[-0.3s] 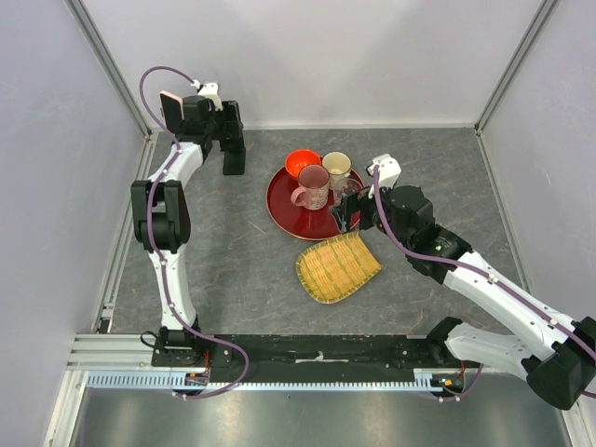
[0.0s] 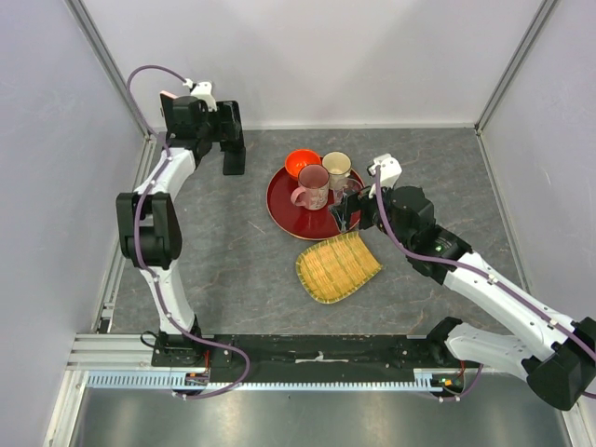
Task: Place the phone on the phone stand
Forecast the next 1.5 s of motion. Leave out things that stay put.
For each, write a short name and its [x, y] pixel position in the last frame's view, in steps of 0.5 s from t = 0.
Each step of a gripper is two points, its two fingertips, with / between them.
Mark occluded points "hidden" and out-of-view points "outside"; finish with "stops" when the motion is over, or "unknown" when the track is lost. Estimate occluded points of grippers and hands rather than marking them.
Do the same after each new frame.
robot's left gripper: [213, 126]/[238, 126] [176, 115]/[176, 115] [179, 124]/[179, 124] [181, 117]/[181, 117]

